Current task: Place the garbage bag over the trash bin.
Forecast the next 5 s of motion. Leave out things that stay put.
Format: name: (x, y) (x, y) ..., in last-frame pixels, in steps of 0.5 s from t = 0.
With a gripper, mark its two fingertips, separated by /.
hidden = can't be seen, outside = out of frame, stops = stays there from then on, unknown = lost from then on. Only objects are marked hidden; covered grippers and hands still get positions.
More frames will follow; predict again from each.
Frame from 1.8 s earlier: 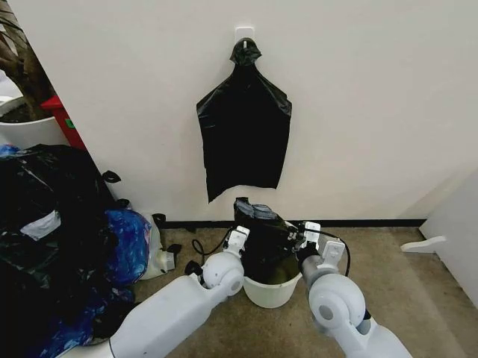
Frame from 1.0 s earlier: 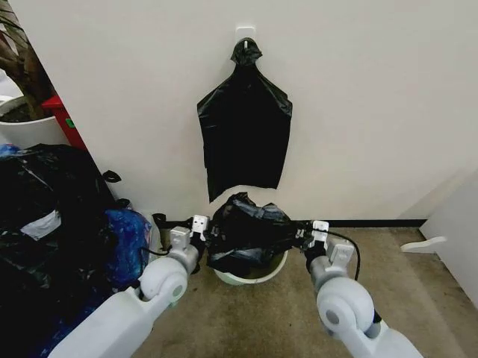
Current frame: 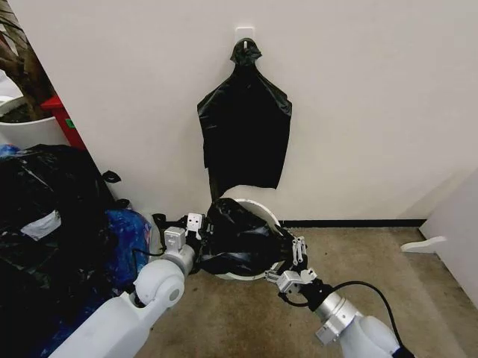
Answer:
black garbage bag: (241, 239) (241, 240) (240, 245) (247, 248) (255, 250) (260, 250) (255, 242) (244, 222) (235, 212) (250, 217) (250, 219)
white round trash bin: (243, 239) (245, 241) (246, 249) (251, 255) (255, 261) (259, 264) (254, 249) (243, 229) (236, 219) (249, 223) (249, 224)
robot's left gripper: (212, 217)/(214, 217) (215, 218)/(217, 218) (215, 224)/(216, 224) (219, 220)/(220, 220) (226, 213)/(227, 214) (236, 223)/(237, 225) (230, 205)/(231, 207) (211, 195)/(212, 196) (202, 190)/(204, 191) (214, 192)/(215, 192) (215, 193)/(217, 193)
robot's right gripper: (274, 227)/(255, 251) (271, 221)/(258, 240) (261, 221)/(258, 226) (276, 211)/(276, 211) (302, 207)/(302, 208) (300, 209)/(300, 209) (307, 226)/(306, 226) (304, 229)/(292, 245) (302, 218)/(274, 242) (276, 236)/(256, 262) (258, 245)/(252, 254)

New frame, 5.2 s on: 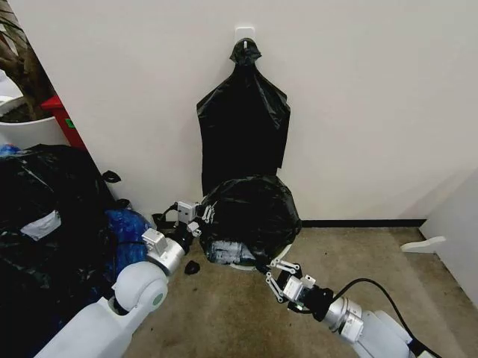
black garbage bag: (249, 220) (250, 220) (251, 219) (252, 219) (254, 228) (261, 234) (265, 240) (267, 251) (271, 251) (272, 250) (269, 246)
white round trash bin: (249, 224) (250, 223) (251, 221) (252, 220) (254, 229) (261, 235) (265, 240) (267, 251) (271, 251) (272, 250) (269, 246)
robot's left gripper: (215, 193)/(216, 194) (214, 189)/(215, 189) (219, 196)/(221, 196) (214, 194)/(215, 194) (219, 206)/(220, 206) (222, 207)/(223, 207) (229, 211)/(231, 212) (232, 223)/(233, 223) (238, 223)/(240, 223) (233, 219)/(235, 219) (234, 216)/(235, 216)
robot's right gripper: (251, 255)/(250, 257) (251, 284)/(251, 285) (274, 261)/(274, 261) (276, 274)/(272, 287) (293, 208)/(283, 219) (278, 225)/(278, 225) (272, 226)/(272, 226) (274, 226)/(274, 226) (286, 225)/(285, 225) (265, 233)/(265, 233) (266, 248)/(266, 248)

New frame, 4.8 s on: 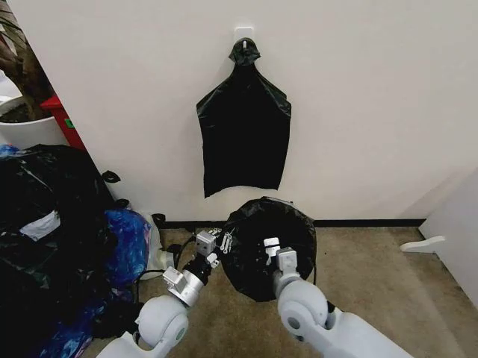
black garbage bag: (269, 248) (270, 243) (273, 242) (274, 240) (275, 243) (273, 239) (276, 239) (269, 235) (248, 232) (215, 217) (211, 213)
white round trash bin: (269, 248) (270, 243) (273, 242) (274, 240) (275, 243) (273, 239) (276, 239) (269, 235) (248, 233) (217, 218) (214, 215)
robot's left gripper: (234, 218)/(235, 219) (234, 215)/(236, 216) (238, 214)/(239, 215) (236, 212)/(238, 212) (238, 215)/(239, 216) (235, 211)/(236, 212) (239, 207)/(241, 208) (234, 206)/(236, 206) (214, 209)/(215, 209) (179, 219)/(179, 218) (173, 218)/(174, 217)
robot's right gripper: (259, 247)/(259, 247) (269, 235)/(269, 235) (245, 244)/(245, 245) (260, 233)/(260, 234) (255, 219)/(255, 219) (250, 242)/(249, 242) (263, 251)/(263, 251) (259, 233)/(254, 235) (258, 210)/(236, 223) (266, 228)/(232, 248) (267, 233)/(238, 250)

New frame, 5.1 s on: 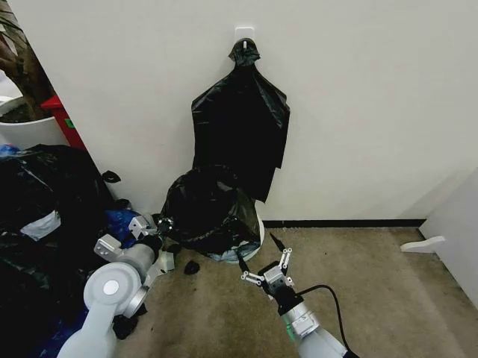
black garbage bag: (211, 213) (214, 213) (220, 227) (226, 241) (229, 255) (230, 269) (227, 256) (237, 270) (243, 284) stops
white round trash bin: (215, 215) (219, 216) (223, 228) (227, 240) (230, 253) (231, 266) (227, 255) (237, 270) (243, 285) stops
robot's left gripper: (174, 217)/(175, 216) (178, 215)/(179, 214) (183, 204)/(184, 203) (196, 212)/(197, 212) (200, 222)/(201, 223) (204, 230)/(204, 231) (198, 223)/(199, 224) (204, 247)/(205, 247) (207, 262)/(214, 261) (185, 262)/(208, 259) (182, 266)/(207, 260)
robot's right gripper: (267, 236)/(239, 253) (272, 240)/(247, 261) (295, 204)/(271, 229) (301, 193)/(275, 216) (293, 205)/(269, 229) (303, 211)/(279, 231) (309, 185)/(278, 203) (306, 193)/(268, 207) (298, 199)/(261, 214) stops

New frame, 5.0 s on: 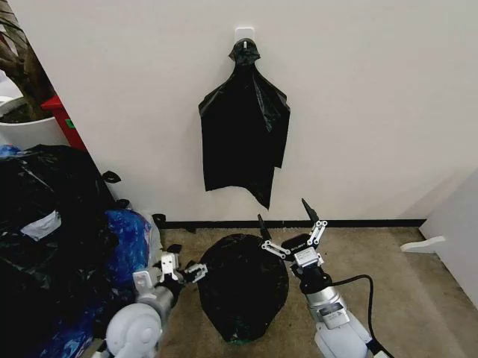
black garbage bag: (243, 287) (255, 294) (247, 287) (247, 288) (248, 288) (249, 288) (251, 289) (246, 287) stops
white round trash bin: (243, 289) (255, 295) (247, 289) (247, 289) (248, 289) (249, 289) (251, 289) (246, 289) stops
robot's left gripper: (182, 266)/(207, 260) (196, 267)/(219, 264) (196, 259)/(220, 258) (200, 258)/(224, 261) (199, 257)/(222, 260) (197, 251)/(221, 255) (193, 238)/(218, 244) (198, 229)/(221, 238) (184, 207)/(211, 209) (120, 182)/(156, 180) (126, 185)/(163, 185)
robot's right gripper: (298, 200)/(261, 217) (297, 202)/(261, 219) (285, 216)/(251, 232) (268, 225)/(239, 242) (250, 217)/(227, 234) (254, 220)/(233, 237) (256, 223)/(236, 240) (256, 217)/(231, 233) (310, 179)/(275, 187) (371, 196)/(329, 200) (399, 201)/(353, 203)

